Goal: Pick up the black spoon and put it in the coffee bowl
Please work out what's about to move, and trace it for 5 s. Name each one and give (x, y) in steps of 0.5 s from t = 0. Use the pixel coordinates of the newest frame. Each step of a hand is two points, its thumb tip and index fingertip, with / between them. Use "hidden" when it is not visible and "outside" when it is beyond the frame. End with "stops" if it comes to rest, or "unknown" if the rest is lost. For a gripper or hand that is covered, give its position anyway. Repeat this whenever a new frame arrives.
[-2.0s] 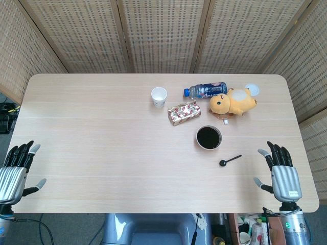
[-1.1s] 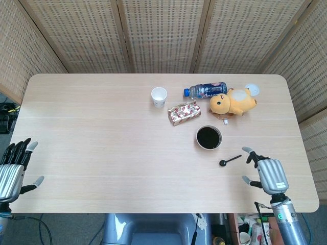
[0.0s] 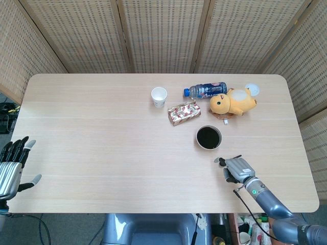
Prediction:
black spoon: (229, 161) (230, 160) (231, 156) (228, 155) (228, 156) (228, 156) (228, 156) (231, 160) (236, 165) stops
right robot hand: (225, 169)/(215, 161) (228, 170)/(219, 163) (229, 170)/(221, 164) (240, 169)/(232, 162) (251, 165)/(243, 157) (245, 166)/(238, 158) (244, 168)/(237, 160) (247, 168)/(240, 161) (250, 166)/(242, 160) (246, 166)/(240, 159) (238, 168)/(234, 158)

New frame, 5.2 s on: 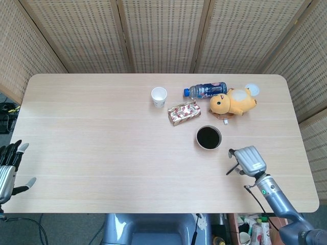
black spoon: (237, 165) (237, 165) (237, 165) (237, 165) (237, 165) (237, 165) (236, 165) (235, 164) (232, 162) stops
right robot hand: (235, 169)/(230, 157) (232, 168)/(226, 161) (231, 169)/(225, 164) (232, 170)/(227, 166) (231, 170)/(227, 167) (230, 170)/(226, 167) (229, 170)/(224, 167) stops

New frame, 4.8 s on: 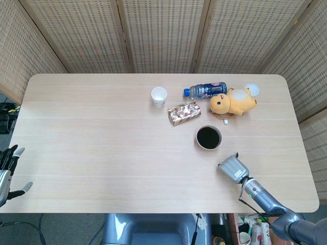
black spoon: (231, 162) (229, 161) (217, 150) (207, 142) (205, 140) (205, 138) (204, 140) (207, 138) (202, 137) (207, 140) (204, 137)
right robot hand: (228, 170)/(224, 168) (225, 170)/(220, 167) (212, 157)/(209, 154) (202, 147)/(200, 144) (200, 144)/(198, 141) (199, 141)/(197, 139) (197, 143)/(195, 142) (201, 141)/(199, 139) (194, 140)/(192, 138) (200, 143)/(199, 141) (197, 139)/(195, 138)

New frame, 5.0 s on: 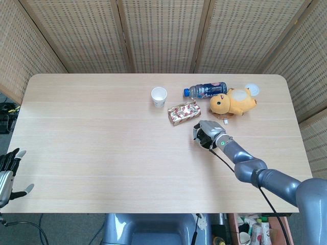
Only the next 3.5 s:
right robot hand: (196, 139)/(194, 137) (198, 146)/(196, 144) (196, 140)/(194, 139) (194, 146)/(191, 145) (197, 145)/(195, 143) (198, 143)/(197, 141) (197, 142)/(196, 139) (204, 144)/(203, 135)

